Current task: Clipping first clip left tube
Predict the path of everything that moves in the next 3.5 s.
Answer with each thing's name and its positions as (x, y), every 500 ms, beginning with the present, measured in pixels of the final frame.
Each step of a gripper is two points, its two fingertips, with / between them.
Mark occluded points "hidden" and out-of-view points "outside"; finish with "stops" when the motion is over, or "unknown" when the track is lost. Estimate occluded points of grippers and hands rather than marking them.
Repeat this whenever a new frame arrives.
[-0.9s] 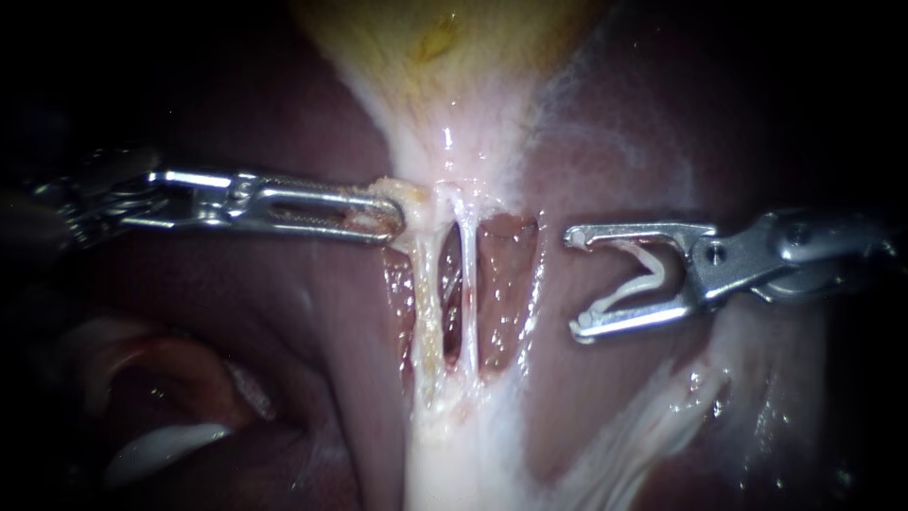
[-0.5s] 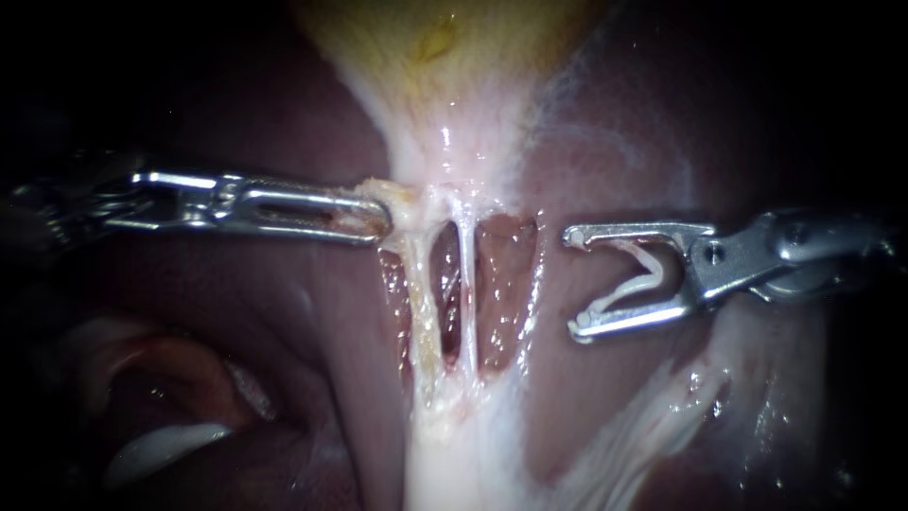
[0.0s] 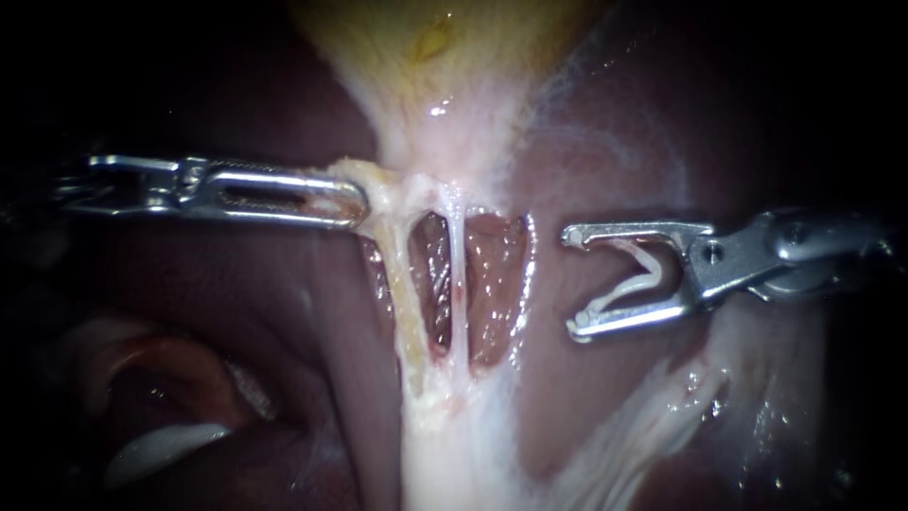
white surgical clip: (621, 278) (593, 288) (534, 306) (475, 324) (447, 340) (418, 356) (400, 366) (390, 368)
left gripper: (365, 200)/(363, 209) (362, 199)/(360, 207) (365, 202)/(363, 211) (367, 206)/(366, 214) (370, 209)/(369, 217) (373, 212)/(372, 220) stops
right gripper: (565, 236)/(572, 331) (538, 246)/(545, 339) (485, 270)/(489, 355) (431, 294)/(434, 370) (401, 312)/(404, 388) (370, 331)/(375, 406) (353, 339)/(359, 412) (349, 366)/(349, 383)

